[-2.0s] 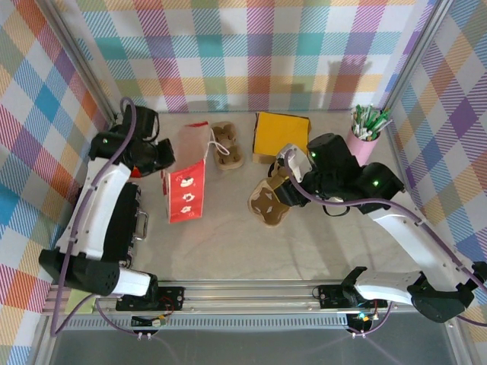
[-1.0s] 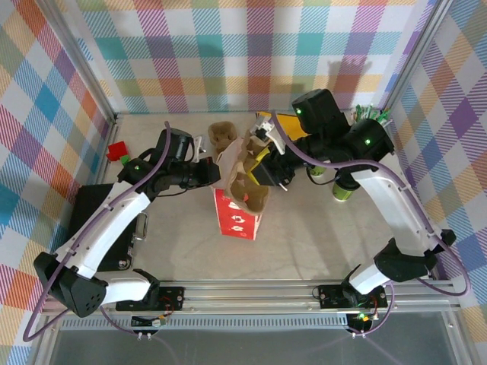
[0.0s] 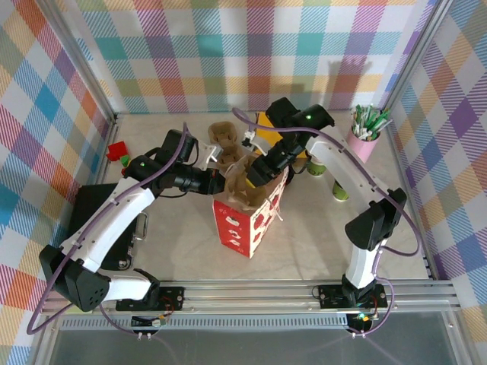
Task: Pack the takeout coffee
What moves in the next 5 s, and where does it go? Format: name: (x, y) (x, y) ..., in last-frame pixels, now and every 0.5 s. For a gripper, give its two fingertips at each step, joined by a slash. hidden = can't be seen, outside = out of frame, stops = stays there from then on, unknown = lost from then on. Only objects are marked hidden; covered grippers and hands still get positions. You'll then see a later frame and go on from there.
red paper bag: (249, 205) (248, 205) (247, 204) (244, 200) (243, 199) (242, 197) (241, 196) (240, 195) (235, 195) stops
brown pulp cup carrier: (247, 183) (250, 187) (247, 194) (244, 197) (242, 199) (243, 199) (244, 199) (244, 200) (239, 201) stops
robot's left gripper: (226, 186)/(226, 186) (226, 186)/(226, 186) (225, 185)/(225, 185) (222, 182)/(222, 182) (220, 181)/(220, 181) (219, 180)/(219, 180) (218, 180)/(218, 180) (214, 182)/(214, 182) (209, 184)/(209, 184) (193, 175)/(205, 173) (235, 179)/(239, 179)
robot's right gripper: (249, 185)/(254, 181) (253, 190)/(258, 186) (253, 197)/(259, 191) (251, 202)/(257, 196) (248, 207)/(255, 199) (246, 210)/(256, 199) (240, 193)/(253, 179) (237, 168)/(254, 157) (257, 155)/(279, 147) (266, 162)/(288, 159) (265, 167)/(283, 171)

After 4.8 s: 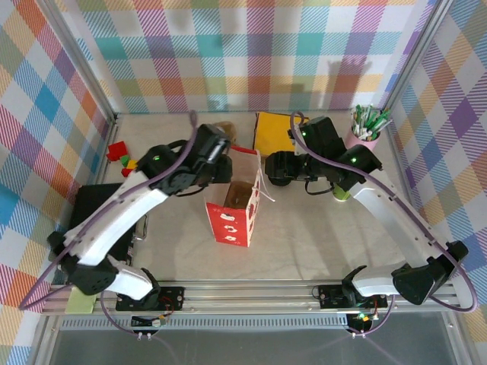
robot's left gripper: (219, 168)/(227, 168) (238, 194)/(240, 194) (237, 206)/(237, 206) (237, 211)/(237, 211) (236, 221)/(236, 221) (233, 228)/(233, 228) (233, 228)/(233, 228) (237, 204)/(237, 204) (233, 179)/(239, 179) (212, 160)/(229, 162) (211, 190)/(222, 190)
robot's right gripper: (267, 168)/(287, 170) (262, 168)/(278, 173) (260, 170)/(276, 174) (262, 173)/(275, 176) (264, 174)/(277, 177) (269, 175)/(282, 178) (269, 175)/(283, 178) (270, 174)/(285, 177) (275, 172)/(292, 174) (296, 173)/(321, 172) (330, 184)/(355, 192)

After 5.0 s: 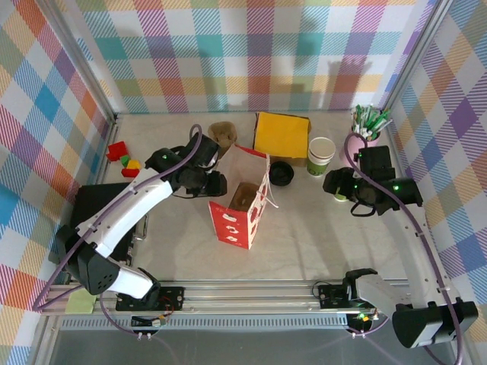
red paper bag: (239, 197) (250, 198) stops
brown pulp cup carrier: (242, 202) (252, 204) stops
robot's left gripper: (211, 190)/(221, 190) (229, 196)/(233, 194) (219, 192)/(233, 186) (212, 183)/(228, 180) (211, 184)/(226, 181) (211, 185)/(226, 183) (210, 188)/(225, 185) stops
robot's right gripper: (330, 184)/(355, 191) (338, 178)/(363, 187) (337, 175)/(362, 184) (338, 171)/(362, 177) (341, 174)/(362, 179) stops

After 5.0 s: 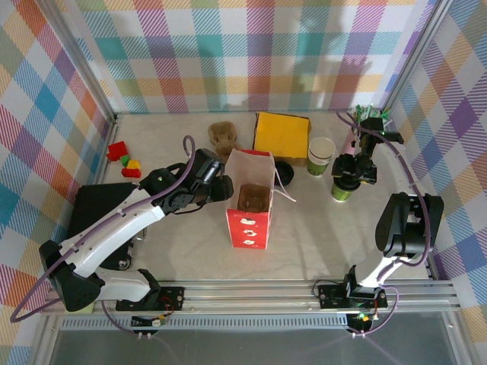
red paper bag: (250, 198) (249, 198) (248, 198) (248, 198) (249, 198) (249, 198) (249, 198) (249, 198) (249, 198) (259, 200) (266, 202)
brown pulp cup carrier: (253, 204) (252, 204) (252, 204) (252, 204) (252, 204) (253, 204) (253, 204) (253, 204) (253, 204) (259, 205) (264, 206)
green coffee cup with black lid: (344, 186) (344, 186) (344, 186) (344, 186) (337, 179) (318, 165) (290, 148) (260, 162) (257, 177) (257, 181) (258, 184)
robot's left gripper: (212, 189)/(227, 187) (211, 191)/(226, 188) (211, 191)/(226, 189) (211, 193)/(226, 190) (208, 189)/(225, 186) (206, 192)/(223, 190) (211, 193)/(226, 191) (213, 192)/(228, 189) (211, 199)/(225, 194) (237, 209)/(244, 206) (233, 208)/(245, 204)
robot's right gripper: (338, 175)/(360, 180) (339, 176)/(359, 181) (338, 177)/(359, 181) (338, 178)/(357, 181) (333, 177)/(352, 180) (317, 159)/(338, 159) (288, 142)/(310, 139) (256, 155)/(277, 150) (250, 170)/(270, 164) (246, 177)/(266, 171) (249, 181)/(268, 175)

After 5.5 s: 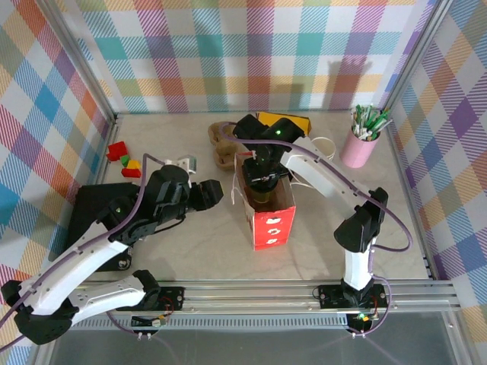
robot's left gripper: (205, 190)/(220, 187) (209, 189)/(224, 186) (214, 179)/(228, 176) (218, 179)/(231, 176) (218, 179)/(231, 176) (218, 180)/(231, 177) (231, 172)/(242, 168) (222, 165)/(234, 162) (237, 172)/(242, 170) (238, 171)/(238, 171) (238, 173)/(239, 173)

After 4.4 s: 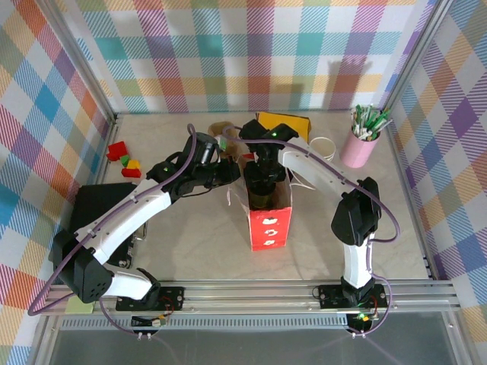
robot's left gripper: (238, 171)/(238, 171) (238, 172)/(238, 172) (238, 174)/(239, 174) (239, 175)/(239, 175) (239, 176)/(239, 176) (238, 177)/(238, 177) (238, 177)/(238, 177) (239, 178)/(239, 178) (239, 176)/(240, 176) (235, 176)/(243, 175) (230, 177)/(235, 177)
robot's right gripper: (253, 184)/(270, 181) (253, 186)/(270, 183) (253, 189)/(270, 186) (253, 190)/(270, 187) (253, 191)/(270, 188) (253, 190)/(269, 187) (253, 192)/(274, 188) (256, 192)/(280, 188) (256, 190)/(281, 186) (251, 191)/(276, 187) (249, 185)/(274, 181)

